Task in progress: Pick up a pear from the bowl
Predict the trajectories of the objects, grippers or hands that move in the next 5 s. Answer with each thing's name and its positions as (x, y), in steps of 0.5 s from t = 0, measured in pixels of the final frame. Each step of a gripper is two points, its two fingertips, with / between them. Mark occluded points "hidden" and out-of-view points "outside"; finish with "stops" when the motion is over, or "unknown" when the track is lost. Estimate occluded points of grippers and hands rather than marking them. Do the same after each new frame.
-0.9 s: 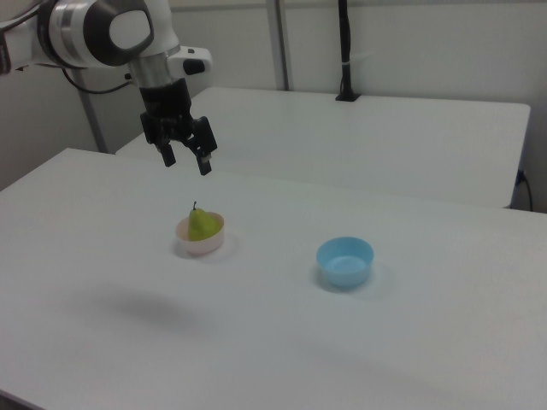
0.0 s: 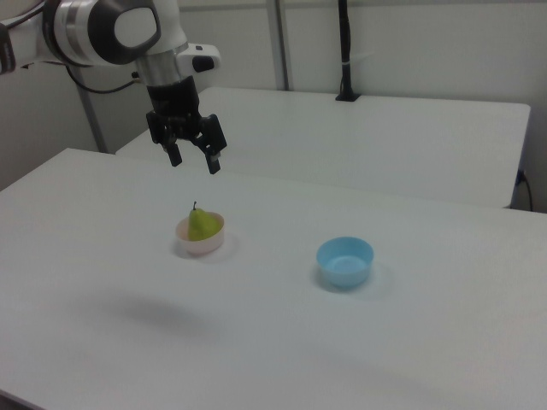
green pear: (203, 226) (203, 226) (203, 226) (203, 226) (203, 226) (203, 226) (200, 221) (197, 212) (194, 204) (219, 205) (246, 206)
gripper: (216, 171)/(181, 165) (215, 172)/(181, 165) (214, 195)/(181, 191) (217, 219)/(185, 215) (217, 221)/(186, 219) (219, 225)/(191, 224) (218, 229)/(193, 228) (216, 224)/(191, 224) (208, 205)/(183, 205) (206, 181)/(180, 180) (259, 194)/(231, 191)

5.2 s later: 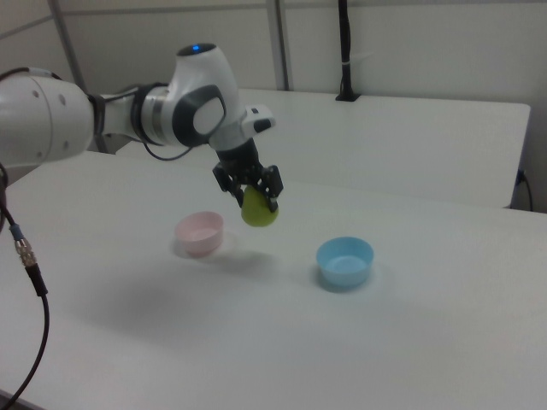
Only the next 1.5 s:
green pear: (258, 207) (264, 223) (269, 237) (269, 237)
gripper: (274, 209)/(246, 206) (285, 234)/(258, 231) (284, 238)/(256, 235) (270, 196)/(236, 194)

